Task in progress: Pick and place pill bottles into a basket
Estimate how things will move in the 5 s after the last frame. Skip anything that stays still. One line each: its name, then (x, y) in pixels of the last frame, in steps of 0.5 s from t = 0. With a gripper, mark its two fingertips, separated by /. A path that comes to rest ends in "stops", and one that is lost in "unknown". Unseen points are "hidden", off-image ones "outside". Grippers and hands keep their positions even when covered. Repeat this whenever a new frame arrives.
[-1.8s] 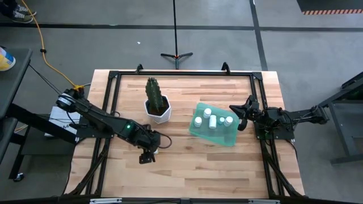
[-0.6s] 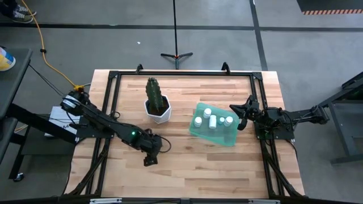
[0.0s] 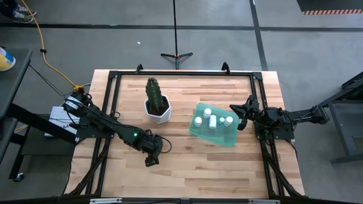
small yellow pill bottle: hidden hidden hidden hidden hidden hidden hidden (181, 125) (195, 123) (204, 133) (210, 134)
robot's left gripper: (154, 145)/(157, 158) (156, 145)/(158, 158) (156, 147)/(158, 156) (156, 151)/(157, 156) (156, 151)/(157, 156) (157, 151)/(158, 157) (166, 142)/(167, 148) (182, 121)/(183, 128) (195, 119)/(196, 126) (200, 123)/(201, 128) (193, 117)/(193, 122)

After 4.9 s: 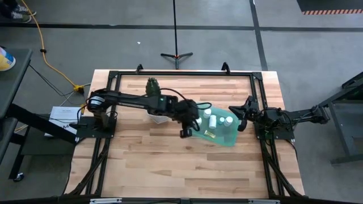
robot's left gripper: (194, 119)/(195, 124) (174, 112)/(174, 113) (152, 108)/(152, 109) (144, 108)/(144, 109) (142, 111)/(142, 112) (143, 113)/(144, 114) stops
robot's right gripper: (229, 107)/(229, 107) (228, 108)/(228, 108) (228, 112)/(228, 112) (228, 112)/(228, 112) (228, 114)/(228, 114) (227, 114)/(227, 114) (226, 118)/(226, 118) stops

